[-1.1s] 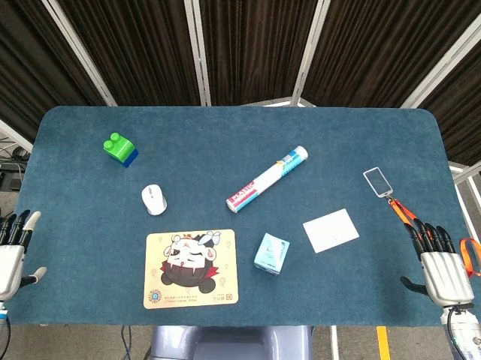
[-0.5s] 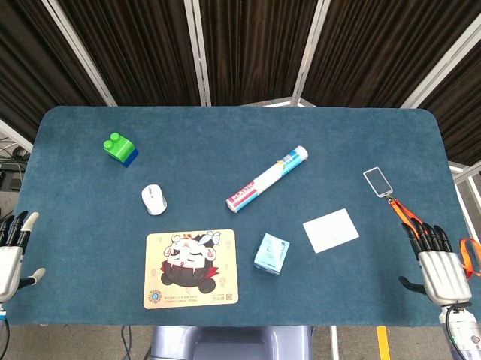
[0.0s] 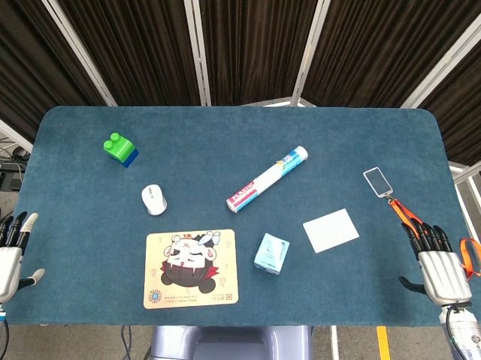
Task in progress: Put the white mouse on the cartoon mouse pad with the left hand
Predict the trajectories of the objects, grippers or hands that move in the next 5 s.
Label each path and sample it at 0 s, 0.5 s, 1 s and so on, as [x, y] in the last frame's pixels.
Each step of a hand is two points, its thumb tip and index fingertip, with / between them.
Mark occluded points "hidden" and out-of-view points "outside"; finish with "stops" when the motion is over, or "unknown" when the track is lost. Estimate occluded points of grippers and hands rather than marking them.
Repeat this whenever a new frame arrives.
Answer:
white computer mouse: [154, 200] [154, 200] [154, 200] [154, 200] [154, 200] [154, 200] [157, 202] [172, 217] [191, 250] [194, 263] [197, 264]
left robot hand: [43, 271]/[36, 214] [52, 262]/[52, 209] [85, 226]/[104, 188] [119, 195]/[137, 176] [145, 198]/[161, 181] [158, 202]/[172, 186] [162, 206]/[175, 191] [176, 220]/[190, 205] [195, 253]/[212, 243] [199, 265]/[217, 257] [198, 261]/[226, 245]

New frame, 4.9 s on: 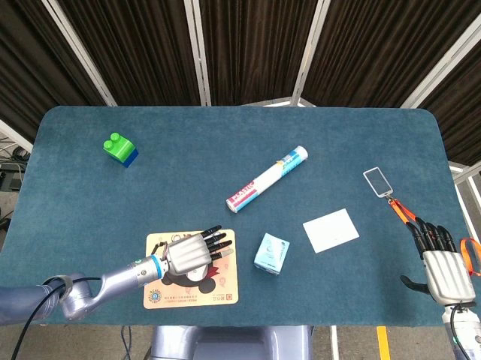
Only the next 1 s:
left robot hand: [204, 265]/[232, 251] [174, 241]/[199, 220] [89, 250]/[106, 200]

